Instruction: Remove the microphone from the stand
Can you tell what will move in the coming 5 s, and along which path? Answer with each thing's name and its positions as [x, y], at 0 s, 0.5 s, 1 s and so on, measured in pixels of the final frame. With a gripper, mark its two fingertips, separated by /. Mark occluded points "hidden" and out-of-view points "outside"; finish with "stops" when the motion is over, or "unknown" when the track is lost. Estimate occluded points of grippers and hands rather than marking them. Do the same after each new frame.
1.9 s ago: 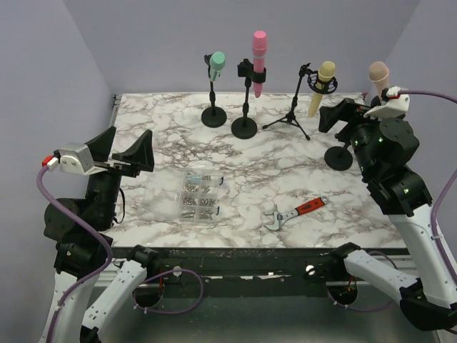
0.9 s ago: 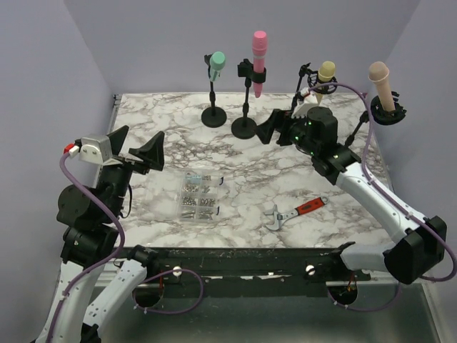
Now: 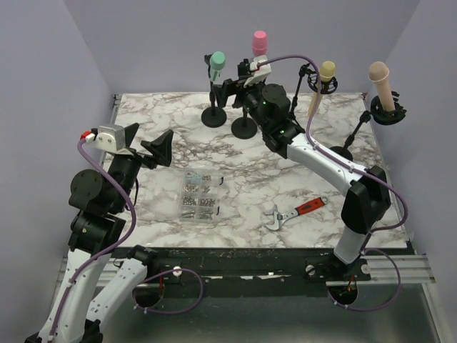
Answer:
green microphone: [217, 66] [217, 66] [217, 66] [216, 67] [202, 79] [192, 90] [197, 89] [197, 89] [196, 89] [199, 87] [205, 87]
black stand with clip holder: [213, 96] [213, 96] [213, 96] [211, 97] [193, 111] [182, 129] [183, 134] [184, 134] [184, 134] [186, 134] [188, 134]
robot's left gripper: [142, 123]/[172, 129] [146, 122]/[175, 130] [148, 121]/[177, 128] [155, 120]/[182, 125] [144, 100]/[171, 102] [146, 95]/[172, 100] [152, 83]/[173, 93] [161, 89]/[172, 98] [174, 90]/[181, 102] [179, 101]/[180, 102] [177, 103]/[179, 105]
robot's right gripper: [213, 85]/[238, 77] [202, 74]/[228, 66] [202, 65]/[223, 59] [204, 65]/[217, 61] [189, 80]/[200, 72] [183, 88]/[190, 79] [191, 84]/[196, 76] [190, 85]/[194, 77] [189, 86]/[194, 78] [191, 84]/[196, 77] [198, 80]/[206, 73]

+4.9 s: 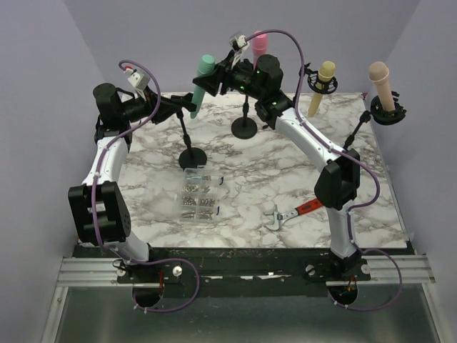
green microphone: [201, 85] [221, 96] [241, 125] [248, 158] [249, 181] [246, 177] stops
robot's left gripper: [177, 103]/[179, 105] [178, 103]/[183, 108] [172, 95]/[186, 108] [150, 90]/[172, 94] [149, 102]/[172, 103] [151, 103]/[174, 104] [154, 105]/[176, 105] [155, 105]/[177, 105] [156, 105]/[178, 106] [166, 107]/[186, 108] [171, 109]/[188, 104]
robot's right gripper: [194, 79]/[201, 72] [213, 90]/[222, 85] [233, 116]/[242, 113] [242, 143]/[252, 142] [238, 170]/[248, 170] [235, 162]/[245, 163] [240, 161]/[250, 163] [240, 161]/[251, 163] [237, 160]/[252, 162] [233, 152]/[255, 153] [247, 157]/[269, 155]

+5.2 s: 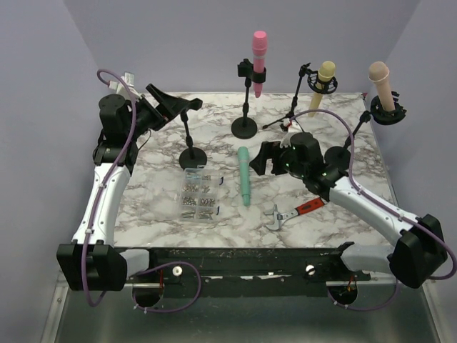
robot's left gripper: [175, 110]/[188, 101] [179, 111]/[187, 101] [181, 111]/[185, 104] [181, 108]/[184, 105] [182, 110]/[184, 107] [184, 125]/[187, 122] [185, 129]/[188, 125] [169, 132]/[185, 122] [177, 117]/[197, 116] [187, 121]/[208, 128] [193, 124]/[213, 133]
robot's right gripper: [251, 163]/[271, 160] [256, 162]/[275, 157] [257, 161]/[277, 156] [257, 160]/[277, 155] [257, 160]/[277, 155] [256, 160]/[276, 155] [256, 161]/[276, 157] [257, 163]/[278, 159] [263, 149]/[286, 152] [259, 113]/[285, 117] [252, 73]/[280, 76]

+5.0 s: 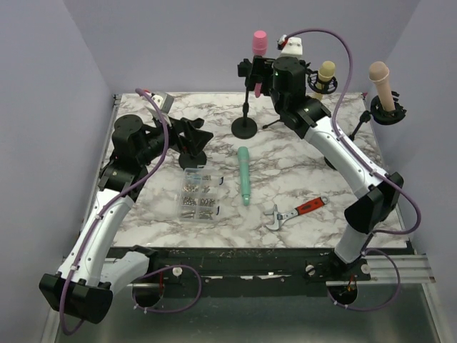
pink microphone: [259, 63] [259, 63] [259, 63] hidden hidden [235, 70] [233, 72] [233, 72] [235, 66] [247, 43] [274, 47]
black stand with ring holder: [246, 101] [246, 101] [246, 101] [243, 104] [233, 109] [225, 114] [224, 116] [224, 116] [224, 114] stops
robot's left gripper: [193, 124]/[213, 133] [194, 124]/[213, 134] [194, 125]/[214, 134] [195, 125]/[215, 135] [196, 126]/[216, 135] [200, 97]/[220, 103] [201, 75]/[220, 86] [212, 78]/[227, 91] [218, 86]/[221, 89] [217, 85]/[222, 90] [213, 84]/[221, 90]
robot's right gripper: [252, 74]/[280, 76] [247, 57]/[274, 60] [252, 54]/[274, 56] [250, 57]/[262, 57] [234, 61]/[245, 58] [223, 70]/[231, 65] [222, 73]/[229, 67] [221, 72]/[228, 67] [221, 69]/[229, 64] [232, 39]/[241, 35] [263, 40]/[275, 38]

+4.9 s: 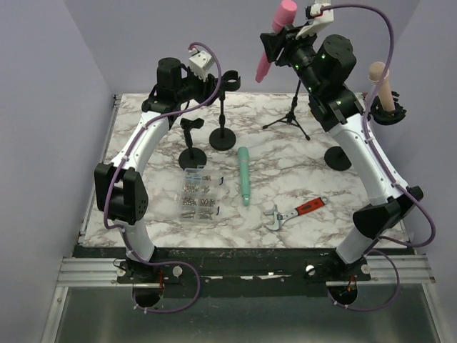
green microphone: [244, 176] [244, 176] [244, 176] [244, 176] [244, 176] [244, 176] [244, 176] [244, 176] [235, 176] [228, 177] [227, 177]
pink microphone: [276, 39] [270, 78] [266, 120] [262, 156] [261, 174] [259, 175] stops
robot's left gripper: [214, 85]/[221, 90] [208, 86]/[225, 97] [204, 86]/[224, 95] [195, 95]/[216, 100] [188, 106]/[211, 113] [188, 107]/[211, 114] [188, 106]/[211, 114] [189, 106]/[211, 114] [190, 107]/[212, 115] [195, 107]/[217, 113] [199, 100]/[206, 86]
robot's right gripper: [261, 35]/[273, 32] [259, 69]/[269, 68] [257, 111]/[267, 111] [254, 151]/[263, 152] [252, 167]/[261, 168] [251, 168]/[259, 169] [252, 167]/[260, 168] [251, 166]/[260, 167] [251, 166]/[263, 167] [249, 155]/[266, 156] [250, 149]/[269, 150]

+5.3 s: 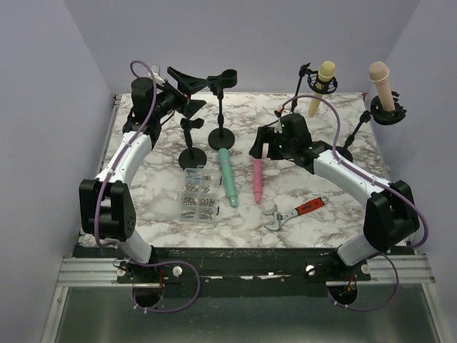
robot's left gripper: [205, 99]/[208, 81] [214, 93]/[215, 77] [215, 87]/[216, 79] [215, 90]/[216, 83] [215, 90]/[217, 84] [215, 100]/[219, 95] [213, 106]/[217, 101] [206, 106]/[215, 99] [196, 110]/[212, 100] [185, 104]/[206, 104] [203, 117]/[221, 123]
robot's right gripper: [251, 152]/[270, 152] [251, 150]/[270, 150] [251, 150]/[270, 150] [251, 150]/[270, 150] [251, 152]/[270, 152] [251, 153]/[270, 153] [251, 153]/[270, 153] [251, 153]/[270, 153] [251, 153]/[270, 153] [257, 151]/[277, 152] [279, 100]/[306, 103]

